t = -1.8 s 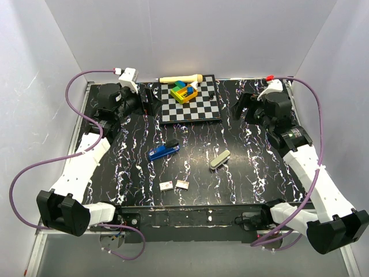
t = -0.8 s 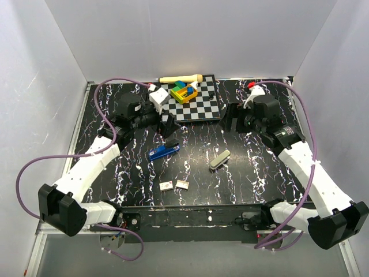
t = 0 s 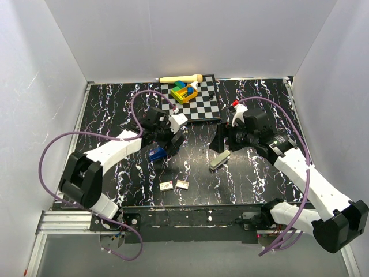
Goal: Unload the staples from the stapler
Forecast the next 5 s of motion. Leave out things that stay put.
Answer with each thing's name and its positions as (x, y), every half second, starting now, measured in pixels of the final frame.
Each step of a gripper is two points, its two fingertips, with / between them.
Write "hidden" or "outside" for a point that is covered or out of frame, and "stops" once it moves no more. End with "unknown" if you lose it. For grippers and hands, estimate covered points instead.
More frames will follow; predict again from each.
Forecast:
blue stapler: (164, 150) (164, 150) (164, 150) (165, 149) (168, 152) (170, 155) (170, 156) (169, 156) (175, 152) (182, 154) (185, 166)
robot's left gripper: (167, 135)/(178, 149) (166, 139)/(176, 152) (167, 138)/(175, 149) (170, 141)/(172, 143) (171, 138)/(175, 140) (169, 142)/(179, 146) (168, 145)/(179, 149) (170, 145)/(175, 147) (174, 141)/(178, 144) (184, 145)/(187, 149) (187, 158)/(188, 163)
robot's right gripper: (210, 146)/(225, 142) (210, 147)/(224, 143) (208, 148)/(222, 144) (208, 148)/(222, 145) (208, 148)/(222, 145) (209, 151)/(223, 147) (209, 151)/(223, 148) (208, 152)/(223, 148) (210, 152)/(224, 148) (208, 149)/(220, 142) (196, 152)/(201, 140)

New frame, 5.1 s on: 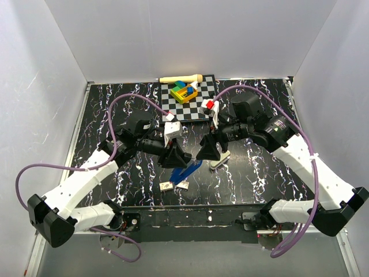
blue stapler: (185, 170) (184, 173) (184, 173) (183, 174) (180, 175) (180, 170) (181, 166) (183, 160) (183, 157) (182, 152) (181, 147)
robot's left gripper: (187, 160)/(188, 165) (187, 163)/(187, 168) (186, 163)/(186, 168) (185, 165)/(185, 171) (185, 162)/(185, 168) (185, 159)/(185, 164) (185, 154)/(186, 159) (184, 149)/(185, 154) (183, 145)/(186, 150) (181, 139)/(184, 143) (181, 130)/(185, 134)
robot's right gripper: (196, 157)/(199, 144) (192, 168)/(193, 155) (189, 167)/(189, 162) (194, 173)/(194, 171) (194, 175)/(195, 172) (193, 167)/(194, 164) (197, 164)/(200, 157) (197, 145)/(197, 145) (188, 140)/(188, 140) (187, 142)/(187, 142) (188, 137)/(188, 137)

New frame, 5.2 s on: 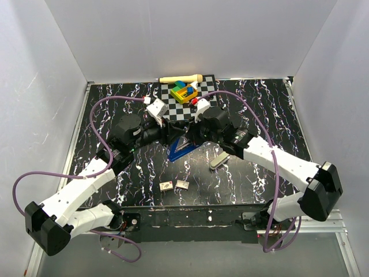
blue stapler: (181, 144) (178, 139) (176, 135) (176, 133) (174, 133) (173, 133) (167, 123) (160, 121) (159, 124) (159, 127) (158, 129)
robot's left gripper: (180, 126)/(184, 129) (177, 117)/(182, 120) (176, 107)/(181, 109) (178, 105)/(183, 107) (180, 100)/(185, 102) (181, 98)/(186, 99) (165, 91)/(171, 93) (154, 92)/(161, 94) (153, 96)/(159, 98) (150, 104)/(156, 106) (151, 114)/(156, 116)
robot's right gripper: (186, 135)/(186, 135) (183, 135)/(183, 135) (179, 140)/(179, 140) (176, 137)/(176, 137) (171, 137)/(171, 137) (170, 140)/(170, 140) (181, 133)/(181, 133) (185, 138)/(185, 138) (169, 148)/(169, 148) (168, 139)/(168, 139) (170, 125)/(170, 125)

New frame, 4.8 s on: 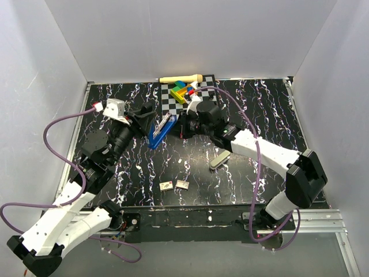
blue stapler: (158, 129) (158, 129) (171, 142) (177, 158) (177, 158) (177, 154) (182, 162) (185, 161) (181, 140) (168, 120) (152, 125)
robot's left gripper: (148, 110)/(154, 111) (153, 117)/(158, 119) (169, 130)/(172, 135) (179, 145)/(179, 152) (180, 145)/(181, 152) (183, 145)/(183, 151) (187, 154)/(185, 160) (187, 152)/(187, 158) (182, 134)/(184, 139) (161, 110)/(166, 111) (142, 114)/(147, 114)
robot's right gripper: (169, 131)/(169, 131) (177, 125)/(177, 125) (190, 141)/(190, 141) (192, 153)/(192, 153) (184, 157)/(184, 157) (179, 155)/(179, 155) (183, 163)/(183, 163) (189, 159)/(189, 159) (210, 138)/(211, 137) (208, 135)/(210, 135) (204, 141)/(205, 140)

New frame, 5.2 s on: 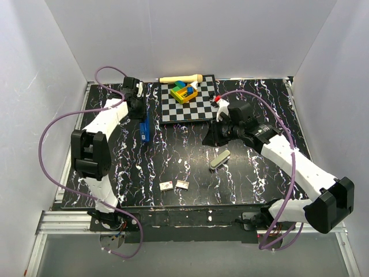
blue stapler: (144, 127) (145, 135) stops
robot's left gripper: (140, 118)/(145, 118) (141, 125)/(146, 124) (139, 123)/(150, 122) (163, 116)/(175, 119) (191, 124)/(202, 131) (213, 139)/(223, 149) (220, 146)/(230, 157) (222, 147)/(232, 158) (221, 147)/(229, 158) (221, 150)/(227, 158) (221, 153)/(225, 158)
robot's right gripper: (203, 142)/(204, 141) (202, 144)/(204, 144) (201, 145)/(203, 144) (208, 142)/(217, 140) (232, 139)/(246, 140) (244, 141)/(260, 145) (249, 146)/(265, 151) (247, 149)/(263, 153) (245, 150)/(260, 154) stops

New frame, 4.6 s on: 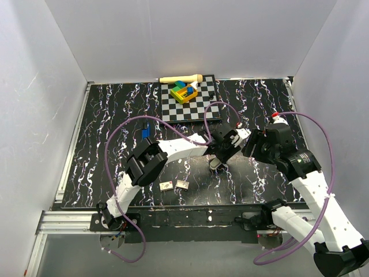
beige stapler: (220, 160) (218, 159) (211, 154) (204, 161) (200, 170) (198, 173) (198, 172) (197, 171) (195, 169) (192, 165) (191, 156)
robot's left gripper: (221, 152)/(226, 158) (221, 154)/(225, 158) (218, 148)/(221, 153) (209, 153)/(211, 159) (207, 167)/(206, 173) (206, 168)/(205, 174) (207, 167)/(206, 173) (207, 167)/(206, 173) (206, 161)/(206, 166) (204, 158)/(204, 163) (198, 143)/(198, 149)
robot's right gripper: (243, 150)/(258, 154) (242, 151)/(257, 155) (236, 151)/(247, 153) (223, 149)/(228, 147) (213, 158)/(215, 153) (208, 169)/(209, 162) (205, 170)/(206, 166) (205, 168)/(205, 168) (203, 165)/(203, 165) (201, 164)/(201, 164) (201, 177)/(201, 177)

